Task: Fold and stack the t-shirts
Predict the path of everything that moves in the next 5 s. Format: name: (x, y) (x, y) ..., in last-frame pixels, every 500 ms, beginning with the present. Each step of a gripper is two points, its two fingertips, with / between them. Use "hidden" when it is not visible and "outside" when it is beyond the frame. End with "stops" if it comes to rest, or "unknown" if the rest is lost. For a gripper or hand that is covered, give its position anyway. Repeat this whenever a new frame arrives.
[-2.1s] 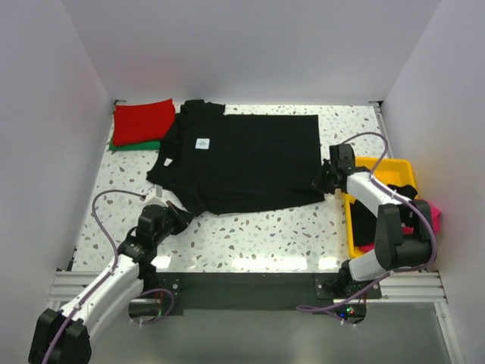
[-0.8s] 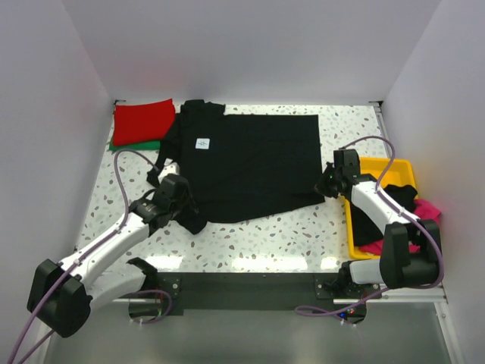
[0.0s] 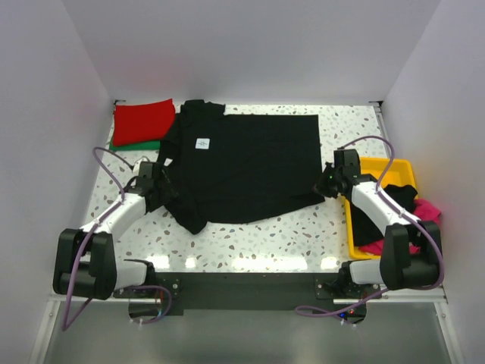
black t-shirt with white label: (238, 165) (238, 165) (238, 165) (238, 165) (237, 165) (236, 166) (235, 168) (235, 168) (237, 163) (238, 157) (239, 153)
robot's left gripper: (160, 204)/(174, 194) (170, 206)/(171, 205) (163, 205)/(165, 204) (164, 214)/(172, 207) (163, 204)/(163, 204) (158, 219)/(158, 219) (151, 223)/(151, 223) (156, 211)/(156, 211) (177, 175)/(177, 175) (178, 156)/(178, 156) (175, 144)/(175, 144)
robot's right gripper: (313, 189)/(313, 189) (313, 189)/(313, 189) (313, 189)/(313, 189) (313, 188)/(313, 188) (313, 189)/(313, 189) (319, 191)/(319, 191) (327, 195)/(327, 195) (329, 198)/(329, 198) (318, 178)/(318, 178) (323, 173)/(323, 173) (326, 170)/(326, 170)

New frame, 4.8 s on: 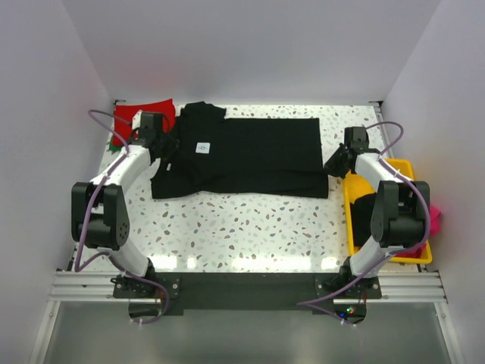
black t-shirt with white label: (239, 153) (239, 152) (239, 152) (239, 153) (239, 154) (242, 163) (242, 170) stops
robot's left gripper: (175, 147)/(175, 147) (175, 138)/(175, 138) (177, 137)/(177, 137) (169, 153)/(169, 153) (149, 178)/(149, 178) (134, 189)/(134, 189) (156, 181)/(156, 181) (169, 170)/(169, 170) (170, 162)/(171, 161) (173, 161)/(173, 160) (154, 172)/(156, 171)
robot's right gripper: (325, 170)/(325, 170) (325, 165)/(325, 165) (324, 165)/(324, 165) (328, 170)/(328, 170) (335, 179)/(335, 179) (341, 192)/(341, 192) (334, 195)/(334, 195) (328, 195)/(328, 195) (328, 191)/(328, 191) (327, 191)/(327, 191) (331, 199)/(331, 199)

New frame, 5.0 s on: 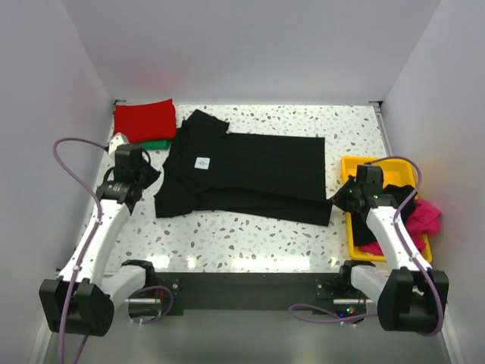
black t-shirt with white label: (242, 171) (242, 171) (242, 171) (242, 171) (242, 171) (241, 171) (241, 172) (241, 174) (239, 180) stops
robot's left gripper: (154, 172)/(156, 171) (155, 205)/(163, 196) (158, 218)/(165, 208) (164, 207)/(165, 205) (158, 184)/(158, 183) (154, 183)/(155, 183) (153, 183)/(154, 182) (148, 190)/(148, 190) (134, 211)/(145, 200) (164, 192)/(176, 183) (180, 198)/(191, 190)
robot's right gripper: (331, 199)/(331, 199) (328, 203)/(330, 204) (321, 190)/(336, 200) (307, 208)/(321, 219) (308, 214)/(320, 224) (310, 218)/(323, 229) (314, 224)/(316, 225) (324, 223)/(324, 223) (318, 226)/(328, 234) (296, 202)/(311, 208) (295, 198)/(309, 202)

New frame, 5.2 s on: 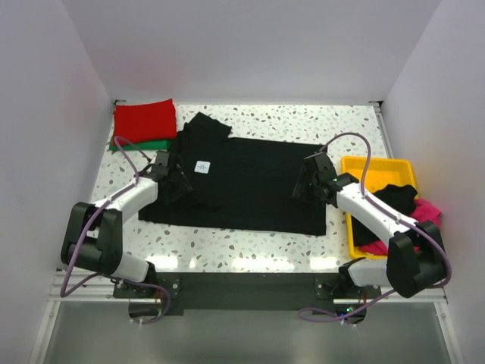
robot's left gripper: (178, 199)/(190, 191) (181, 195)/(191, 189) (183, 193)/(192, 187) (186, 201)/(198, 194) (183, 203)/(194, 198) (184, 206)/(195, 201) (192, 205)/(194, 204) (196, 195)/(196, 195) (198, 184)/(198, 184) stops
robot's right gripper: (296, 195)/(310, 199) (299, 197)/(314, 202) (305, 196)/(319, 202) (305, 198)/(320, 203) (305, 198)/(320, 203) (305, 198)/(320, 203) (306, 199)/(321, 204) (308, 199)/(322, 204) (319, 200)/(333, 206) (319, 200)/(326, 203) (321, 201)/(322, 202)

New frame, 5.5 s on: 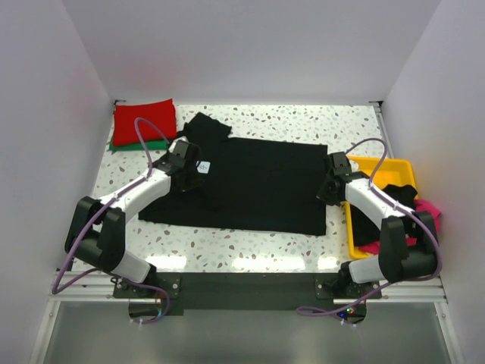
robot's left gripper: (198, 184)/(198, 184) (195, 174)/(195, 174) (196, 171)/(196, 171) (192, 166)/(198, 163) (160, 175)/(170, 167) (161, 184)/(168, 178) (166, 180)/(167, 179) (165, 167)/(165, 167) (170, 160)/(171, 160) (162, 168)/(173, 159) (174, 197)/(174, 197)
robot's right gripper: (323, 200)/(323, 200) (327, 201)/(327, 201) (329, 205)/(329, 205) (328, 204)/(331, 206) (304, 198)/(315, 201) (286, 203)/(297, 204) (285, 210)/(295, 210) (284, 210)/(294, 211) (284, 209)/(294, 210) (285, 209)/(295, 210) (278, 210)/(288, 211)

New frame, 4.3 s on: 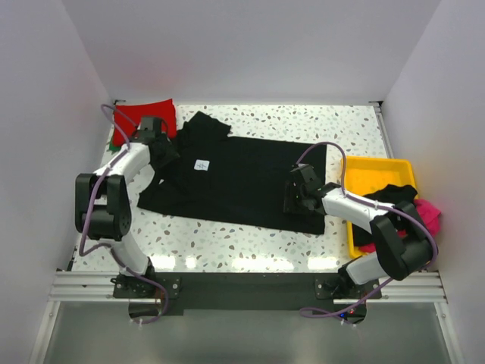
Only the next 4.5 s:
black t-shirt with white label: (239, 177) (239, 177) (237, 177) (234, 190) (242, 204) (242, 205) (242, 205) (242, 205) (242, 204) (239, 196)
robot's left gripper: (166, 166)/(176, 159) (175, 185)/(177, 184) (171, 200)/(171, 200) (168, 216)/(168, 216) (166, 224)/(167, 222) (169, 132)/(175, 127) (191, 129)/(203, 127) (202, 134)/(208, 134) (196, 132)/(196, 132) (194, 117)/(194, 117)
robot's right gripper: (284, 209)/(294, 210) (279, 208)/(289, 209) (277, 210)/(287, 212) (279, 221)/(289, 223) (288, 236)/(298, 240) (274, 186)/(286, 188) (282, 170)/(293, 174) (281, 172)/(292, 175) (282, 165)/(293, 168) (293, 155)/(304, 158)

